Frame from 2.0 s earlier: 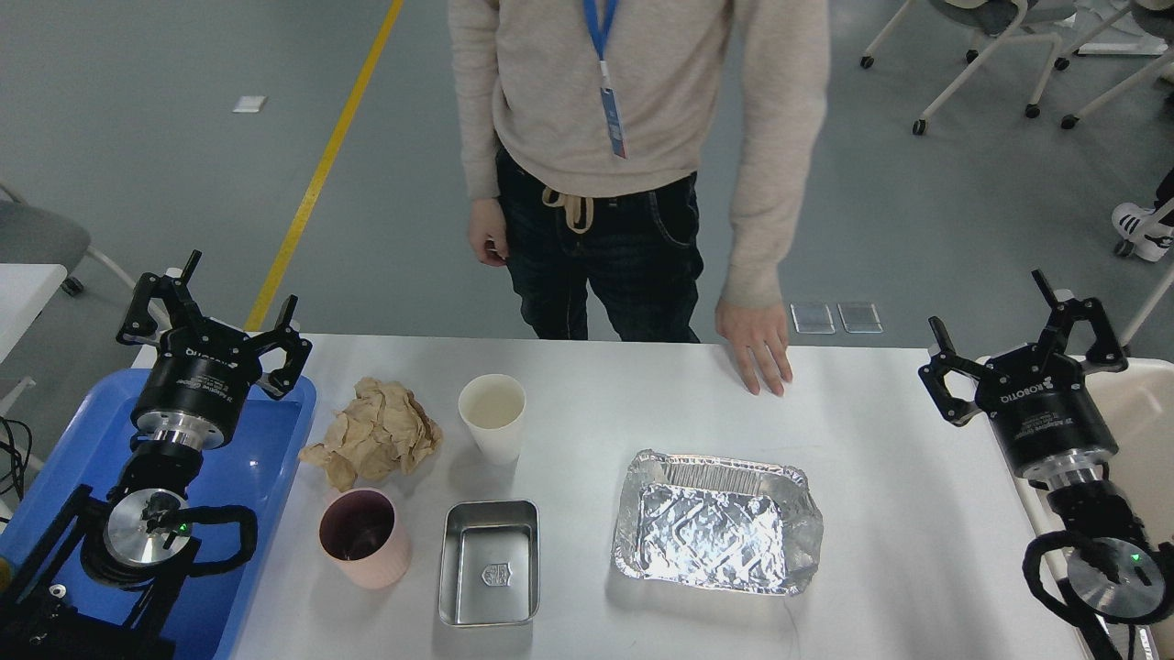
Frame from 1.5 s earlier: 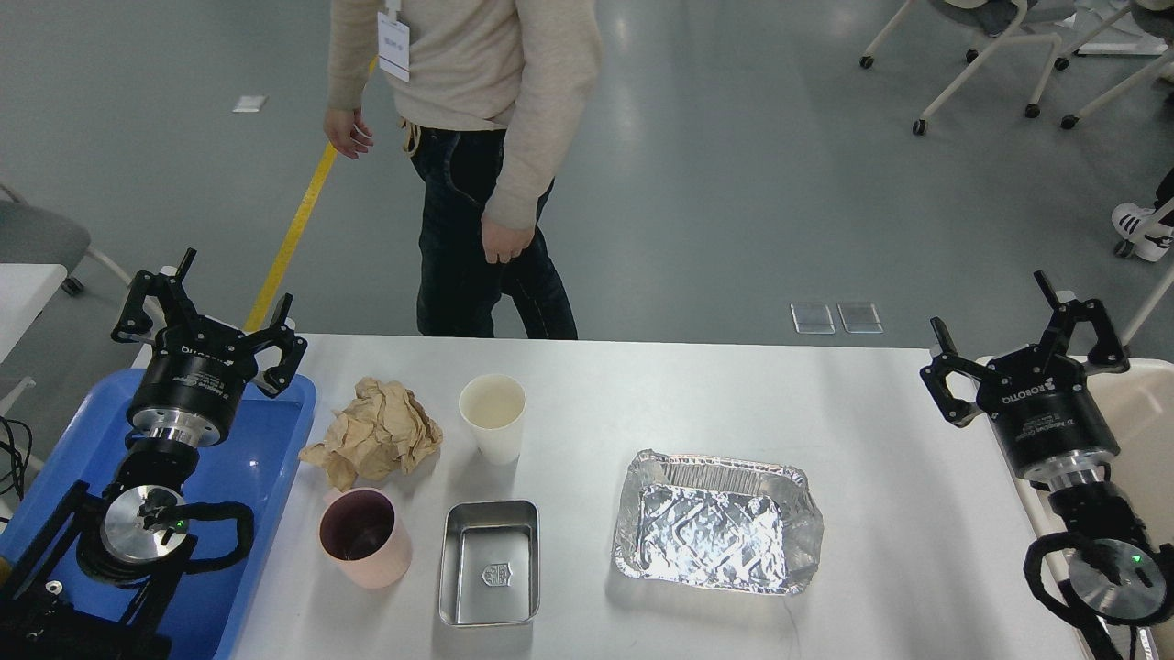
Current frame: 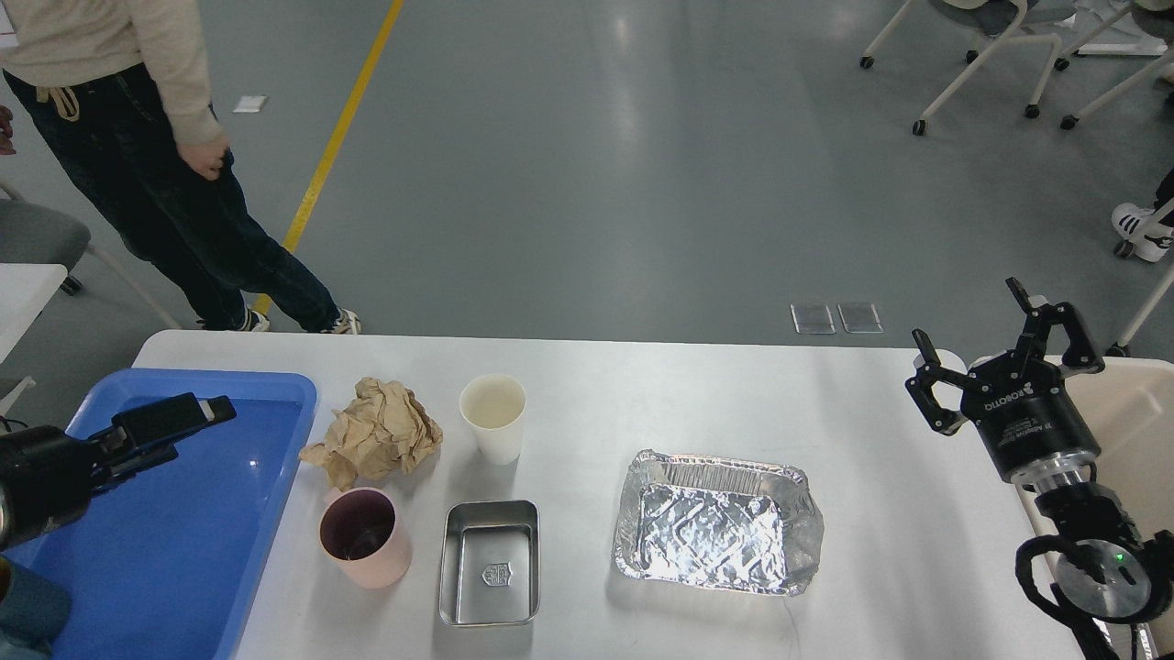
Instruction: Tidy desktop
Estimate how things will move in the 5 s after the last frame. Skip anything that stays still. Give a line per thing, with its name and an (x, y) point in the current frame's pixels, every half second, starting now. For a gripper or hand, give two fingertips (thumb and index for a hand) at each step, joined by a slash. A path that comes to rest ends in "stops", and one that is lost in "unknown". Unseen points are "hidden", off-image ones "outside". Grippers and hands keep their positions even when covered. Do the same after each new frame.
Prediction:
pink mug: (365, 537) (365, 537) (365, 537) (360, 537) (330, 523) (215, 373) (132, 477) (127, 555) (165, 561) stops
hand on the right: (198, 172)/(213, 178) (165, 154)/(178, 160) outside outside outside outside outside outside outside outside outside
robot's left gripper: (231, 408)/(176, 446) (281, 463)/(220, 483) (335, 505)/(282, 517) (331, 530)/(330, 530) (300, 519)/(300, 519) (177, 350)/(177, 350) (81, 483)/(81, 483) (94, 554)/(49, 559) (123, 543)/(42, 552) (107, 350)/(23, 355) (112, 263)/(27, 264)
robot's right gripper: (1005, 272)/(920, 319) (999, 275)/(917, 324) (1000, 274)/(918, 322) (1005, 275)/(923, 324) (1002, 271)/(919, 320) (989, 263)/(907, 313) (989, 256)/(907, 307) stops

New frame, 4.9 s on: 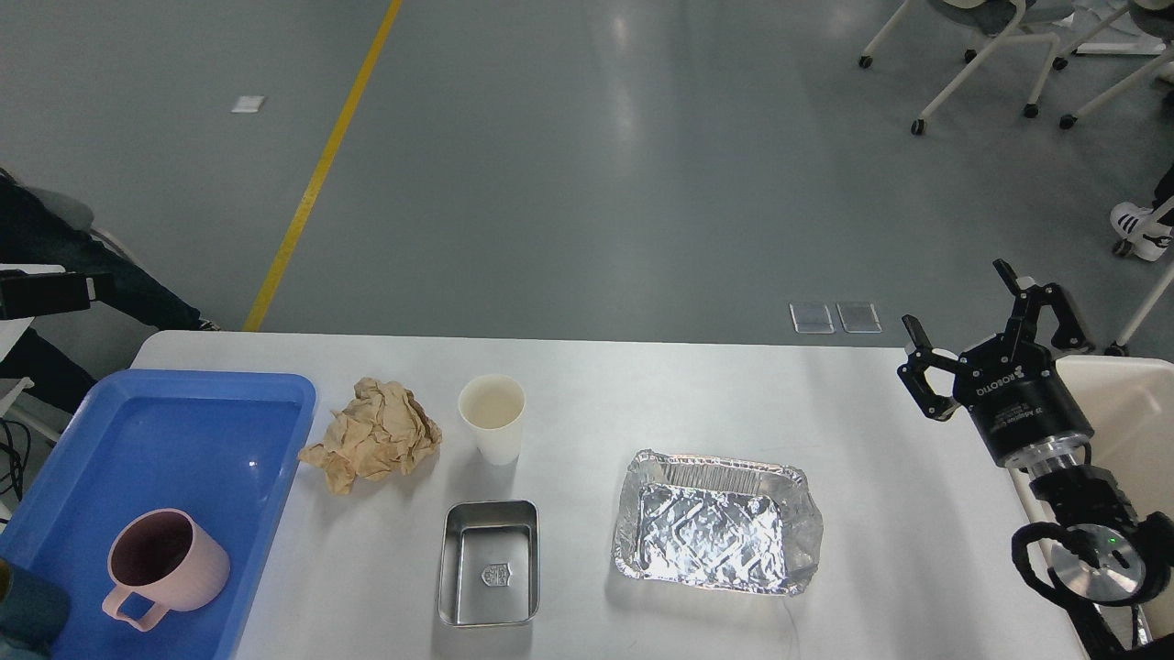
small steel container: (490, 563) (490, 563) (490, 563) (490, 563) (476, 566) (460, 550) (457, 425) (410, 361) (233, 380) (132, 407) (171, 421)
hand on the right: outside outside outside outside outside (39, 216)/(51, 227) (39, 215)/(55, 232) (33, 220)/(50, 238) (41, 225)/(62, 243) stops
robot's left gripper: (111, 274)/(26, 275) (260, 382)/(191, 381) (422, 515)/(367, 516) (469, 540)/(426, 544) (447, 553)/(443, 553) (434, 530)/(433, 530) (432, 398)/(430, 398) (359, 335)/(357, 335) (117, 336)/(114, 338) (89, 414)/(81, 420) (155, 390)/(101, 438)

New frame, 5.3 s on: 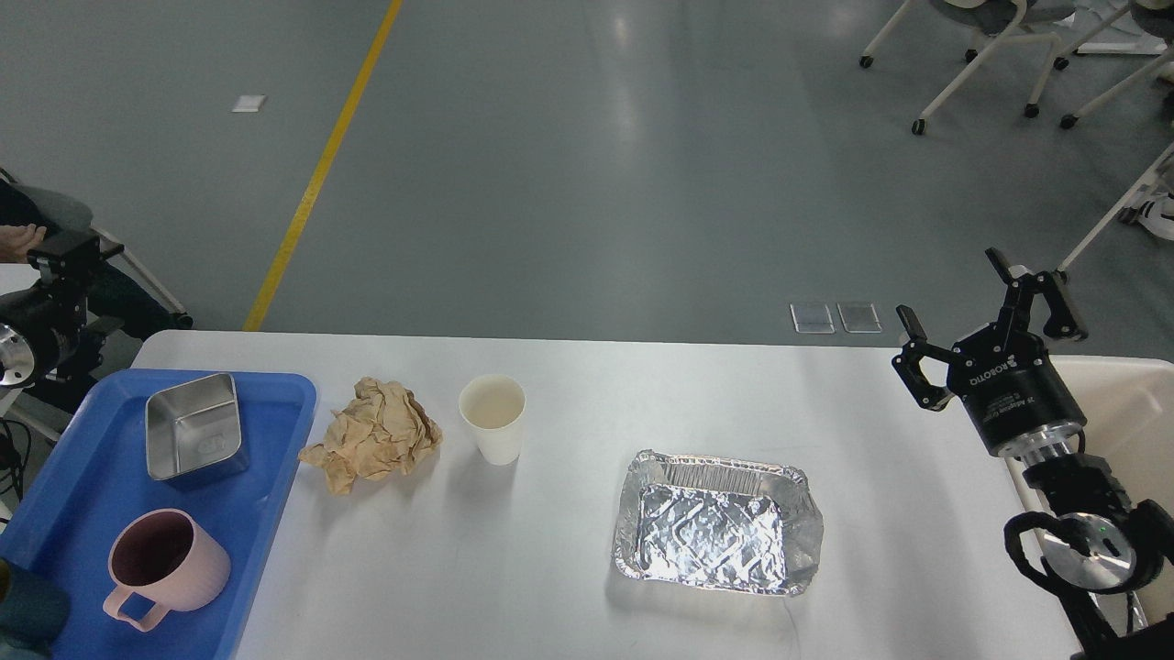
robot's left gripper: (111, 238)/(116, 308) (177, 145)/(250, 207) (178, 269)/(264, 305) (178, 317)/(263, 347) (180, 338)/(262, 370) (192, 347)/(268, 383) (198, 353)/(272, 390) (203, 355)/(278, 392) (219, 356)/(290, 394) stops
robot's right gripper: (985, 242)/(904, 295) (962, 250)/(903, 310) (901, 284)/(914, 332) (981, 425)/(1049, 431) (1089, 412)/outside (914, 508)/(983, 504) (830, 522)/(893, 524) (791, 539)/(854, 549) (775, 541)/(825, 551) (780, 550)/(780, 550) (786, 550)/(786, 550)

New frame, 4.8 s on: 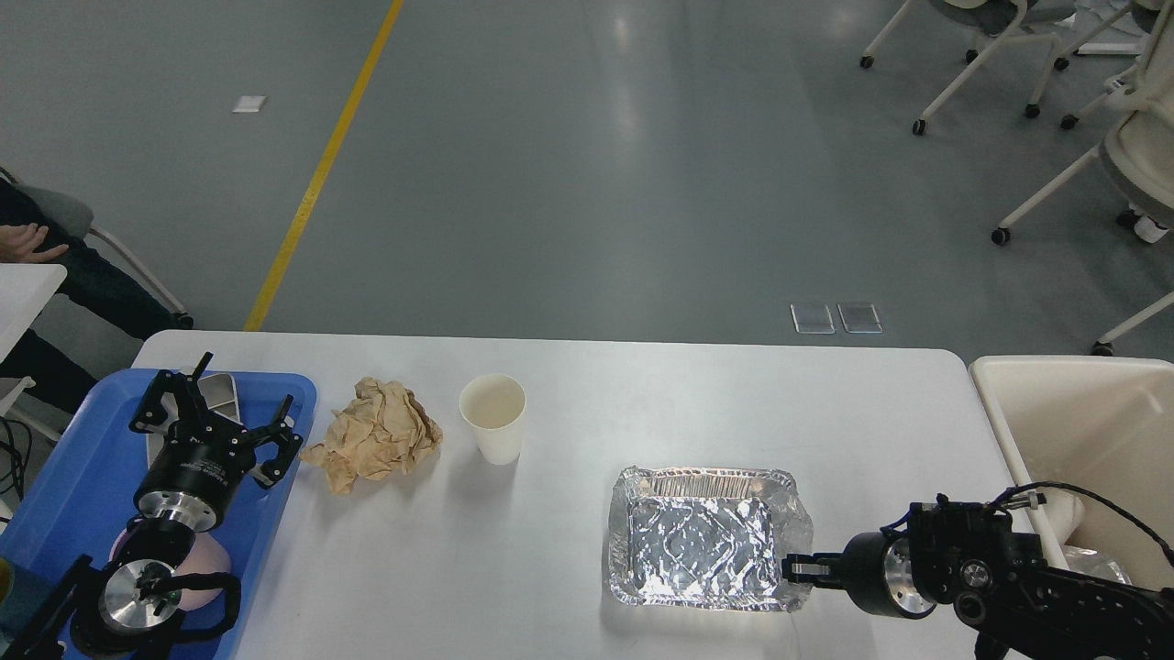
aluminium foil tray: (708, 539) (765, 439) (763, 355) (630, 356) (627, 370) (627, 373) (624, 375) stops
robot's left gripper: (217, 357)/(289, 395) (215, 352)/(287, 391) (218, 350)/(287, 390) (215, 352)/(271, 401) (222, 293)/(268, 351) (127, 239)/(116, 307) (143, 377)/(79, 414) (228, 367)/(170, 399) (411, 361)/(357, 380) (474, 394)/(436, 403) (459, 412)/(453, 413)
robot's right gripper: (779, 564)/(779, 564) (851, 458)/(851, 458) (838, 392)/(838, 392) (702, 384)/(702, 384) (703, 396)/(703, 396) stops

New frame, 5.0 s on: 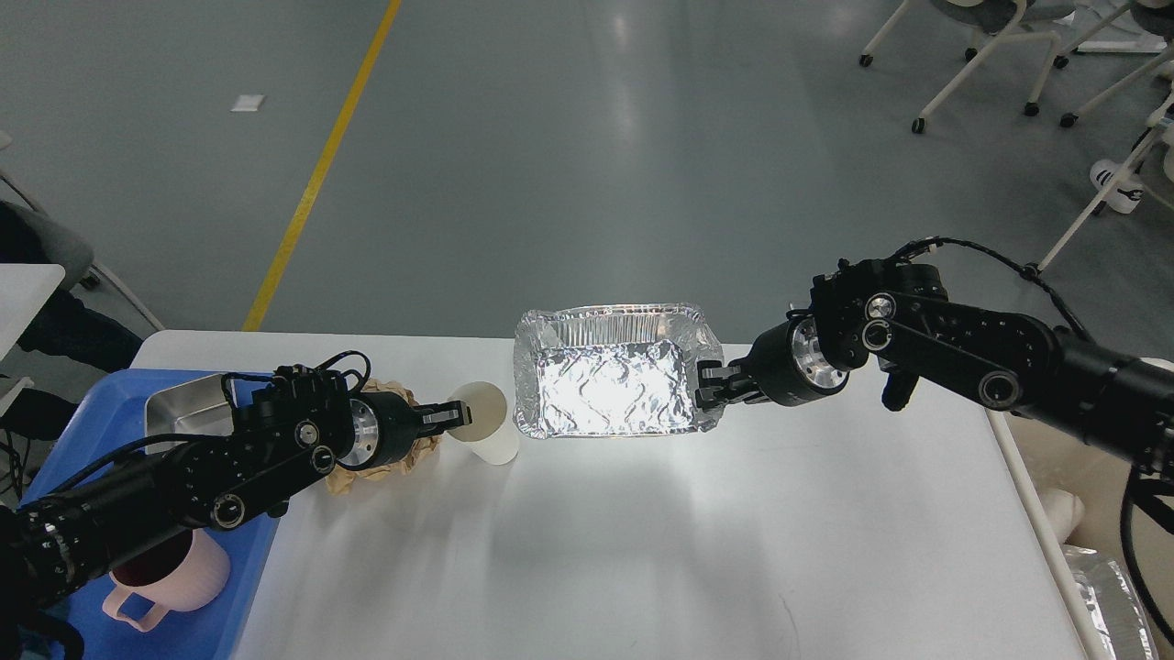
white paper cup: (484, 422) (466, 383) (500, 294) (536, 216) (589, 296) (632, 356) (640, 361) (648, 368) (655, 374) stops
robot's left gripper: (459, 412)/(454, 413) (441, 377)/(441, 377) (341, 172)/(341, 172) (522, 212)/(521, 212) (580, 317)/(578, 317) (629, 343)/(596, 338) (642, 317)/(602, 315) (667, 269)/(626, 272) (562, 240)/(522, 245) (264, 307)/(199, 322) (190, 359)/(115, 381)

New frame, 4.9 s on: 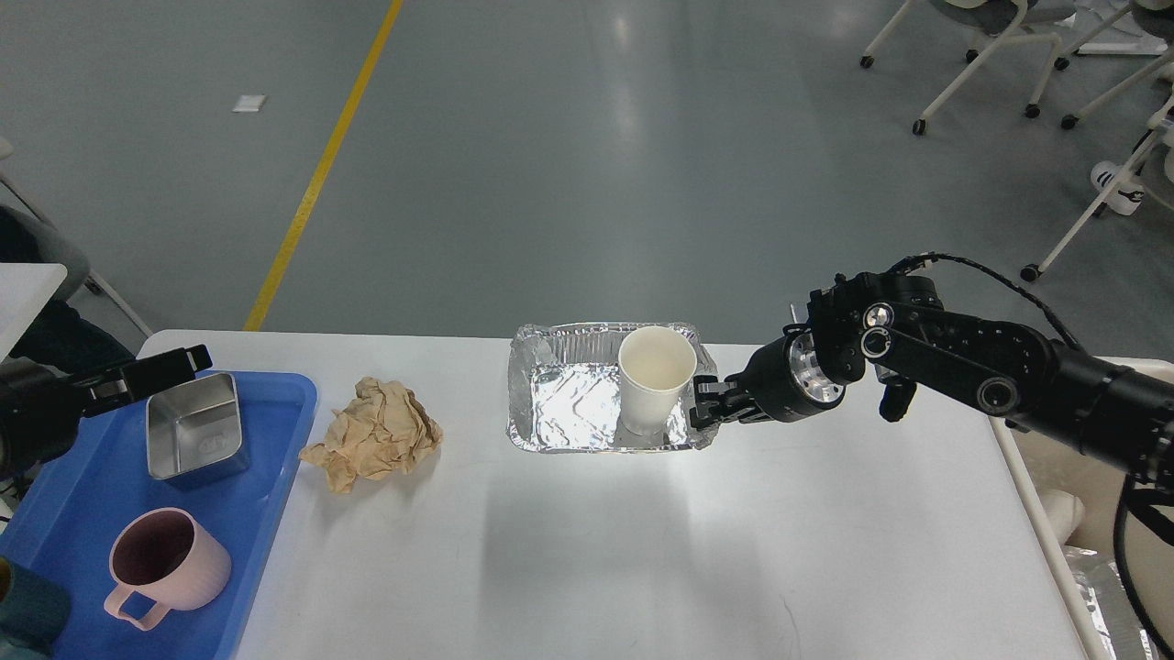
aluminium foil tray: (613, 389) (613, 391) (613, 391) (613, 391) (613, 387) (613, 385) (610, 382) (609, 381) (609, 379) (612, 375) (620, 360)
white paper cup: (655, 378) (655, 381) (653, 381) (655, 380) (655, 378) (656, 376) (651, 373) (650, 372) (652, 372) (663, 371) (674, 359)
crumpled brown paper: (374, 434) (374, 434) (374, 434) (374, 434) (382, 439) (379, 413) (352, 251) (429, 248) (533, 296) (569, 348) (580, 345)
robot's left gripper: (197, 356)/(123, 377) (249, 357)/(183, 382) (320, 372)/(262, 400) (389, 391)/(336, 418) (383, 426)/(377, 428) (394, 410)/(393, 411) (344, 220)/(342, 221) (388, 158)/(386, 160) (548, 286)/(544, 288) (617, 344)/(566, 355) (582, 289)/(530, 306)

